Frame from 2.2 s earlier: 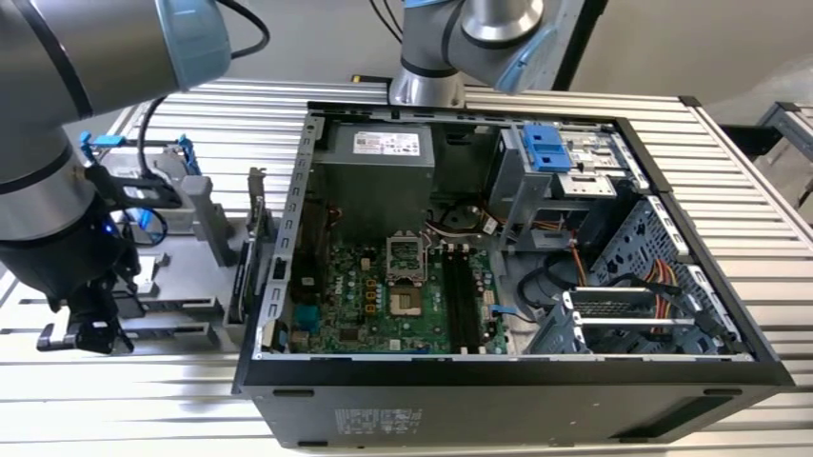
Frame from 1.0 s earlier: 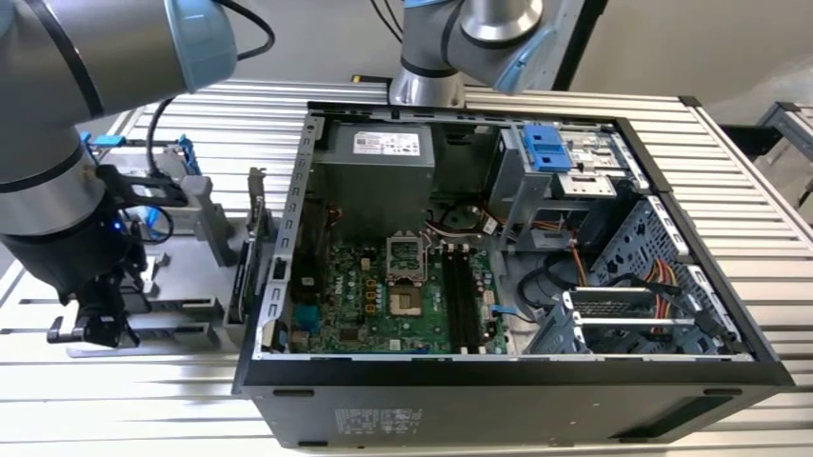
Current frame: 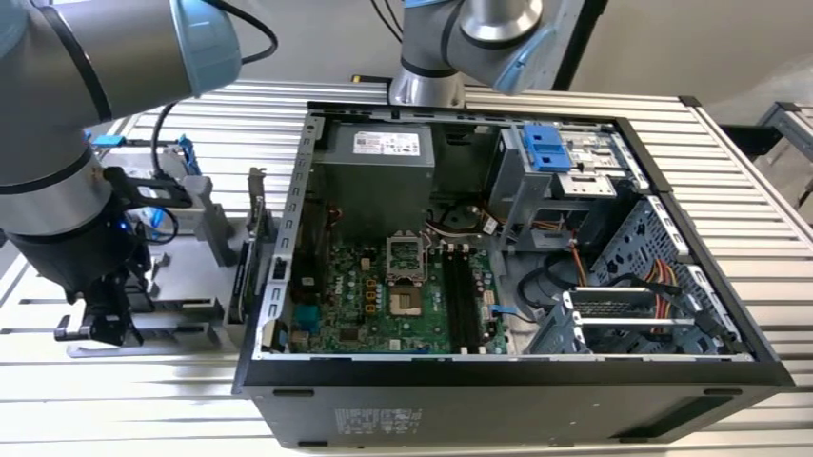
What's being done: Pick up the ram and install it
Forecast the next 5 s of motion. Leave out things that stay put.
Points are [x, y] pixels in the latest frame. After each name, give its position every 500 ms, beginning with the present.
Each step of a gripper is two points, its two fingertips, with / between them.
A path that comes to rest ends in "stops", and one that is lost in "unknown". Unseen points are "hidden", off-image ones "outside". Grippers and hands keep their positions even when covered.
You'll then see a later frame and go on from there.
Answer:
black robot gripper: [105, 344]/[124, 310] [108, 343]/[127, 310] [110, 343]/[129, 310] [113, 343]/[132, 310] [115, 344]/[133, 311] [117, 345]/[134, 312] [118, 345]/[134, 313] [120, 341]/[132, 318] [121, 339]/[130, 321] stops

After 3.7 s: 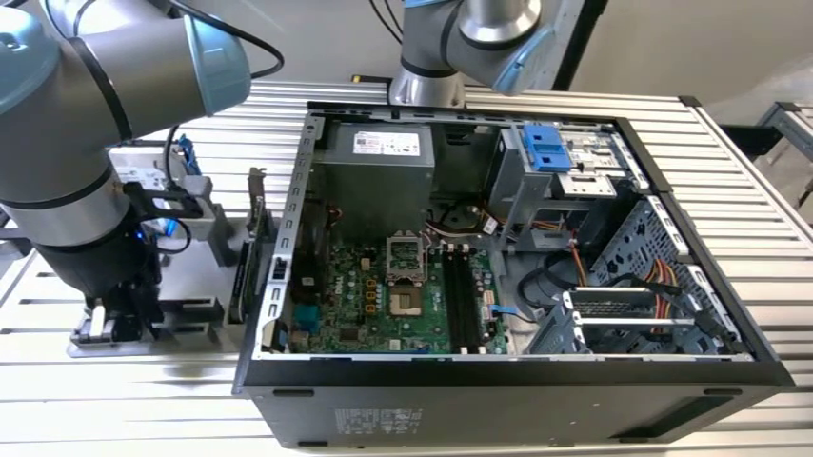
black robot gripper: [121, 340]/[131, 320] [122, 338]/[130, 321] [122, 337]/[129, 323] [123, 335]/[128, 324] [124, 333]/[127, 326] [124, 333]/[127, 326] [124, 333]/[127, 326] [124, 331]/[126, 325] [122, 328]/[125, 322] [120, 326]/[123, 319] [118, 323]/[120, 317]

